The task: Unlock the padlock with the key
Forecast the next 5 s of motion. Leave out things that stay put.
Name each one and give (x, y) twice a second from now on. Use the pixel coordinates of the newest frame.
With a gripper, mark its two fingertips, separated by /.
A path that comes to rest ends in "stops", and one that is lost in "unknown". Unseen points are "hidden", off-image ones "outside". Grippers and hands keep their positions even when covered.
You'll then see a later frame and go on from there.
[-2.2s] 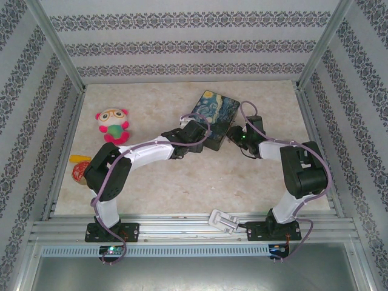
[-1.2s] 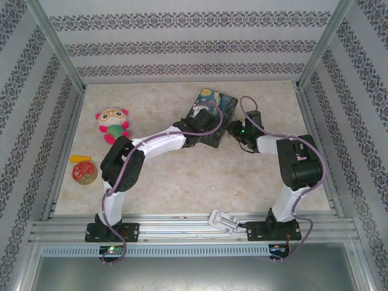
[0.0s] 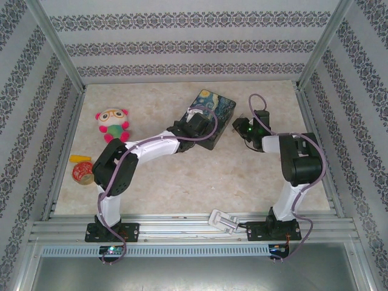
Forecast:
Starry Night painted tin box: (208, 119) (206, 123) (204, 126) (204, 126) (204, 126) (204, 126) (204, 126) (204, 126) (205, 128) (206, 130) (202, 133)
brass padlock with key: (238, 122) (242, 133) (244, 142) (246, 150) stops
robot's left gripper: (181, 127)/(201, 132) (170, 133)/(190, 138) (162, 132)/(184, 137) (159, 137)/(181, 139) (159, 139)/(180, 140) (159, 139)/(180, 139) (161, 140)/(182, 139) (168, 140)/(188, 137) (172, 141)/(189, 138) (176, 135)/(187, 132) (175, 131)/(187, 128)
robot's right gripper: (235, 123)/(237, 126) (240, 133)/(243, 135) (243, 148)/(247, 149) (246, 152)/(251, 151) (247, 153)/(252, 152) (242, 155)/(253, 152) (238, 142)/(251, 140) (227, 107)/(240, 107) (221, 108)/(228, 110) (228, 122)/(232, 123) (227, 133)/(232, 134)

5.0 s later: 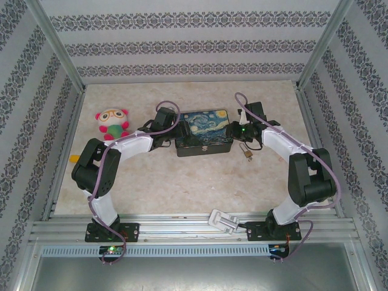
robot's left gripper: (175, 131)/(187, 128) (167, 127)/(184, 123) (136, 125)/(157, 121) (117, 137)/(140, 134) (102, 138)/(123, 133) (106, 136)/(127, 133) (115, 139)/(135, 140) (123, 132)/(143, 136) (121, 134)/(140, 137) stops
robot's right gripper: (227, 133)/(232, 134) (228, 133)/(238, 135) (247, 132)/(269, 136) (261, 140)/(284, 144) (266, 140)/(289, 145) (270, 136)/(293, 142) (270, 136)/(293, 142) (268, 137)/(290, 142) (261, 135)/(282, 139) (258, 136)/(278, 139) (252, 130)/(272, 131)

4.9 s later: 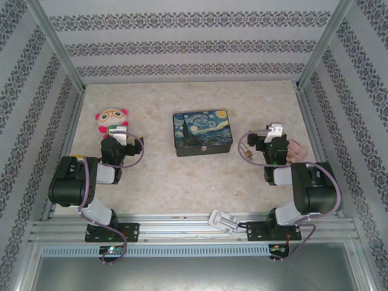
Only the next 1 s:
robot's right gripper: (254, 130)/(275, 132) (248, 131)/(268, 130) (247, 131)/(267, 130)

